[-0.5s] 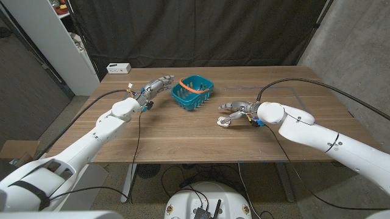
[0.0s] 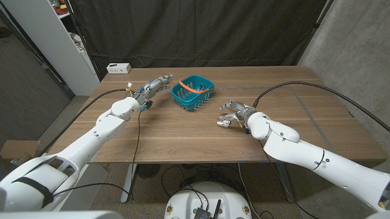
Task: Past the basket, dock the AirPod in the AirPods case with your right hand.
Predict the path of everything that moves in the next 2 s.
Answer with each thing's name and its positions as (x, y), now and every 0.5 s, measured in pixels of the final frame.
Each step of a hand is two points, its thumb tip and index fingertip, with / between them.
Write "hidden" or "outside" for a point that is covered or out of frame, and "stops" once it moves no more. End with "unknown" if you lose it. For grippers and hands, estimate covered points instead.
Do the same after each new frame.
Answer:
right robot hand: (219, 118)/(220, 109) (219, 121)/(222, 111) (219, 124)/(223, 114) (221, 125)/(224, 118) (221, 125)/(223, 119)

